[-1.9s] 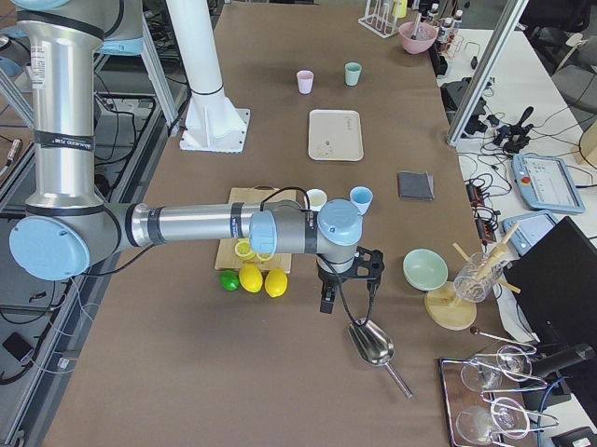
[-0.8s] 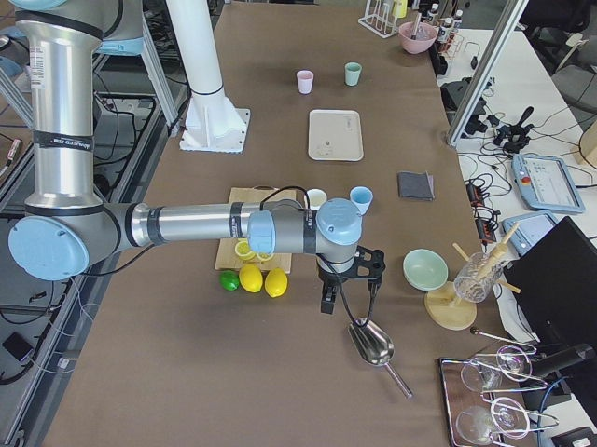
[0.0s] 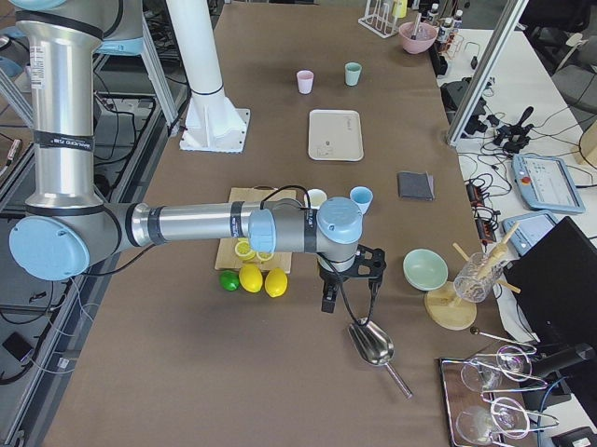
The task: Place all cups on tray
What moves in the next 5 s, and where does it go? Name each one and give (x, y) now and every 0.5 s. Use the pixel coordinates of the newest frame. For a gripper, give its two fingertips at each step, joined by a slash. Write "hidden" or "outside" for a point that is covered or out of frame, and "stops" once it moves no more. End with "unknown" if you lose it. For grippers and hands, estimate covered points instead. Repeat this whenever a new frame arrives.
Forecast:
cream cup: (315, 203) (315, 203) (315, 203) (315, 203) (315, 203) (315, 203) (315, 203) (315, 201) (321, 179) (327, 155) (333, 131)
robot's left gripper: outside outside outside outside outside outside outside outside outside (344, 6)/(346, 12) (337, 26)/(339, 31)
robot's right gripper: (335, 273)/(329, 305) (338, 268)/(332, 300) (352, 226)/(348, 254) (351, 184)/(350, 208) (333, 187)/(331, 210) (321, 194)/(320, 215) (315, 199)/(314, 216) (315, 207)/(315, 209) (319, 187)/(319, 187) (328, 155)/(327, 155) (332, 136)/(332, 137)

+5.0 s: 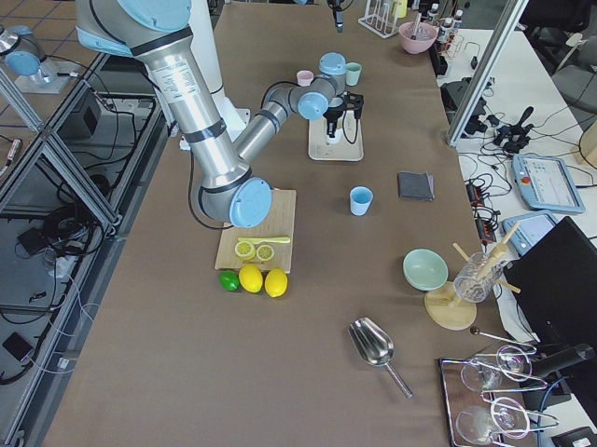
cream cup: (333, 131) (326, 134) (320, 137) stops
pink cup: (305, 82) (305, 82) (305, 82) (305, 82) (305, 82) (305, 82) (305, 82) (307, 82) (317, 83) (321, 92) (325, 103)
robot's left gripper: (337, 26)/(339, 31) (330, 32)/(331, 37) (324, 36)/(325, 41) (318, 43)/(319, 48) (308, 52)/(308, 59) (302, 64)/(302, 71) (305, 74)/(305, 79) (305, 76)/(305, 76) (314, 78)/(314, 78) (323, 90)/(323, 91) (323, 100)/(323, 100)
robot's right gripper: (332, 136)/(332, 137) (325, 139)/(325, 139) (319, 141)/(319, 141) (322, 141)/(322, 144) (331, 126)/(328, 142) (340, 117)/(336, 135) (346, 118)/(342, 137) (357, 130)/(354, 149) (364, 158)/(363, 178) (374, 181)/(375, 201) (377, 190)/(378, 210)

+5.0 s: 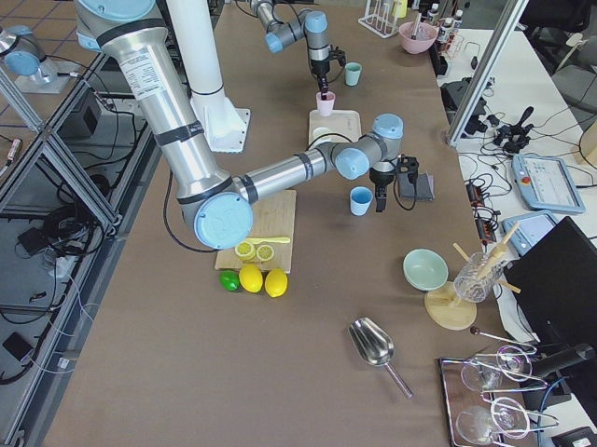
blue cup: (360, 200) (360, 200) (360, 200) (360, 200) (360, 200) (362, 185) (364, 162) (363, 143) (361, 133) (357, 136) (353, 138)
robot's left gripper: (323, 100)/(323, 100) (322, 105)/(322, 106) (320, 101)/(322, 107) (319, 94)/(322, 104) (320, 92)/(323, 101) (330, 75)/(333, 83) (351, 48)/(353, 57) (367, 27)/(366, 37) (372, 25)/(370, 35) (372, 27)/(371, 37) (365, 43)/(364, 53)
robot's right gripper: (377, 190)/(378, 210) (375, 190)/(376, 210) (370, 194)/(370, 214) (363, 196)/(364, 216) (357, 201)/(358, 216) (359, 199)/(359, 200) (364, 168)/(364, 168) (364, 139)/(364, 139) (355, 141)/(355, 142) (350, 143)/(350, 144) (356, 137)/(355, 147)

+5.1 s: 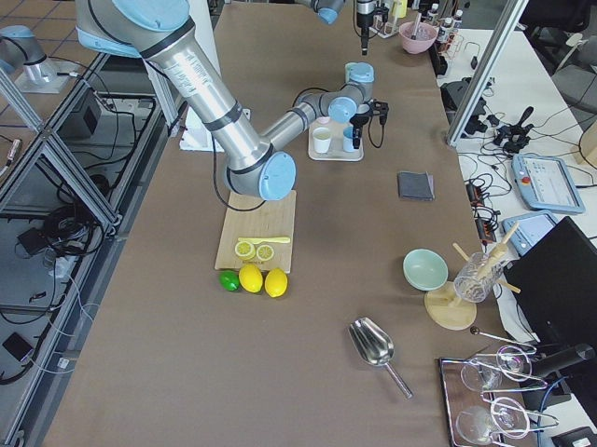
green cup: (353, 74) (353, 74) (353, 74) (353, 74) (351, 86) (350, 98) (349, 106) (349, 110) stops
robot's left gripper: (362, 48)/(361, 57) (355, 56)/(354, 65) (354, 64)/(353, 69) (356, 65)/(356, 66) (367, 61)/(367, 61) (355, 86)/(355, 86) (344, 103)/(344, 103) (347, 106)/(347, 106) (349, 88)/(350, 95) (352, 41)/(352, 49) (362, 1)/(361, 10)
robot's right gripper: (359, 135)/(358, 148) (371, 126)/(368, 144) (377, 125)/(374, 143) (382, 126)/(379, 145) (389, 142)/(387, 162) (392, 171)/(393, 193) (394, 188)/(396, 211) (393, 190)/(396, 212) (393, 191)/(395, 214) (381, 208)/(383, 233) (366, 256)/(369, 285)

